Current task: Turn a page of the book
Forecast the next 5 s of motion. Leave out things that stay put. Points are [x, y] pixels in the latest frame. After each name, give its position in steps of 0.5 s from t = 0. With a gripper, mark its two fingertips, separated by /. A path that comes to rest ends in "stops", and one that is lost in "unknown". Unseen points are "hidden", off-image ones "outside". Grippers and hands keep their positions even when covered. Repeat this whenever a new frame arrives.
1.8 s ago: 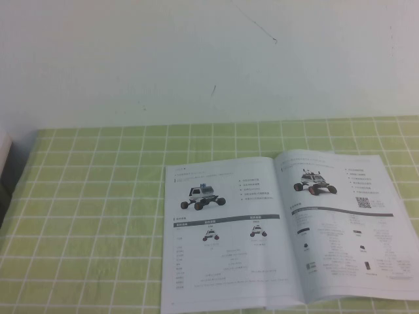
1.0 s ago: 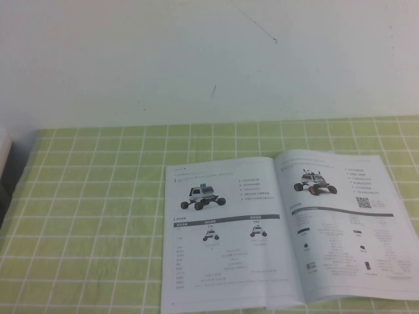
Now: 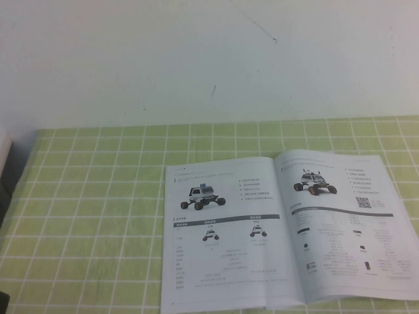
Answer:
robot's left gripper: outside [12, 300]/[12, 300] outside [19, 223]/[19, 223] [171, 206]/[171, 206] [246, 229]/[246, 229] [244, 245]/[244, 245] stops
robot's right gripper: outside outside outside outside outside outside [398, 254]/outside [396, 258]/outside [393, 264]/outside [380, 261]/[407, 264] [341, 248]/[363, 252]

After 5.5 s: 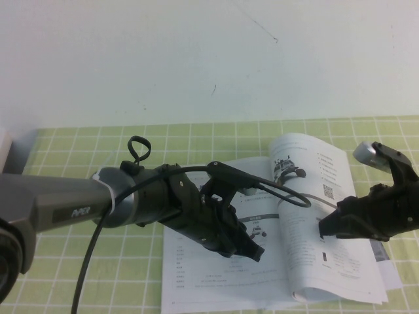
open book with robot vehicle pictures: [275, 229] [267, 231] [265, 231] [265, 232] [270, 233] [279, 234] [283, 235] stops
robot's left gripper: [244, 245]/[244, 245] [244, 239]/[244, 240] [242, 231]/[242, 231] [272, 246]/[272, 246] [281, 256]/[281, 256] [295, 213]/[295, 213] [237, 217]/[237, 217] [233, 241]/[233, 241] stops
robot's right gripper: [319, 228]/[333, 232] [317, 231]/[330, 233] [370, 228]/[374, 227] [390, 261]/[402, 258] [397, 260]/[410, 256] [404, 246]/outside [407, 253]/outside [401, 271]/outside [400, 282]/outside [405, 276]/[414, 276] [392, 270]/[398, 270]

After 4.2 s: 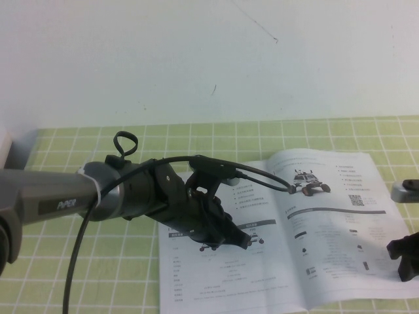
open book with robot vehicle pictures: [283, 235] [283, 235] [283, 235] [283, 235] [282, 234] [281, 230] [283, 235] [283, 235] [282, 233] [278, 231] [272, 227]
robot's right gripper: [401, 279]/outside [401, 273]/[407, 273] [395, 269]/[406, 269] [414, 277]/outside [408, 293]/outside [383, 282]/[404, 283] [361, 259]/[379, 260] outside [385, 269]/[417, 270] [383, 269]/[407, 270] [365, 251]/[375, 253]

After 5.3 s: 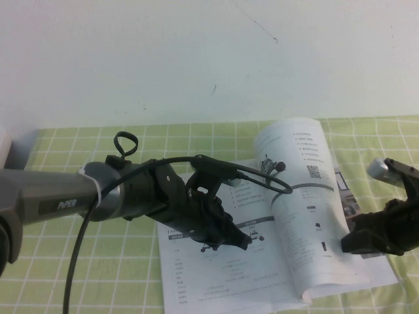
open book with robot vehicle pictures: [268, 225] [260, 227] [251, 230] [254, 230] [256, 230] [270, 241] [270, 241] [271, 241] stops
robot's left gripper: [233, 240]/[233, 241] [233, 232]/[233, 232] [235, 177]/[235, 177] [256, 221]/[256, 221] [289, 252]/[289, 252] [311, 234]/[312, 234] [258, 190]/[258, 190] [263, 230]/[263, 230] [283, 223]/[283, 223] [280, 238]/[280, 238] [279, 238]/[279, 238]
robot's right gripper: [340, 246]/[348, 248] [320, 231]/[326, 233] [299, 227]/[304, 229] [377, 244]/[377, 244] outside outside [401, 251]/outside [371, 250]/[393, 248] [372, 243]/[394, 242] [374, 242]/[396, 241] [374, 253]/[397, 251]

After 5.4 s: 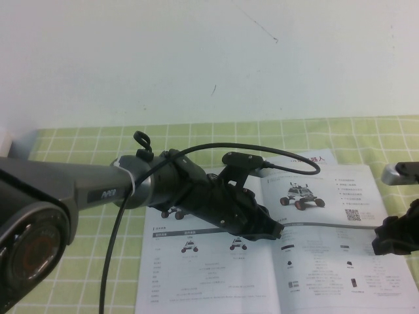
robot's right gripper: [374, 252]/[397, 250] [379, 253]/[401, 251] [376, 253]/[397, 252] [365, 252]/[384, 252] [407, 216]/[409, 216] [405, 262]/outside [374, 252]/[399, 254] [377, 252]/[398, 253] [374, 257]/[396, 257] [371, 264]/[395, 261] [388, 272]/[404, 269]

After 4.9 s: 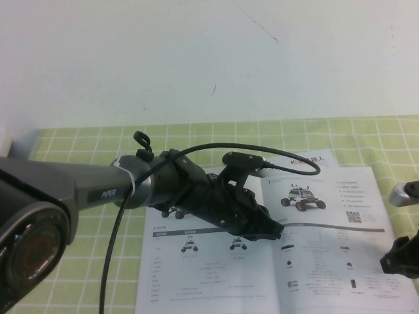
robot's right gripper: [383, 270]/[402, 266] [386, 272]/[401, 270] [355, 255]/[368, 255] [348, 251]/[360, 251] [403, 241]/[403, 240] outside [405, 275]/outside [379, 278]/[408, 273] [371, 269]/[392, 267] [358, 259]/[374, 260] [354, 242]/[368, 241]

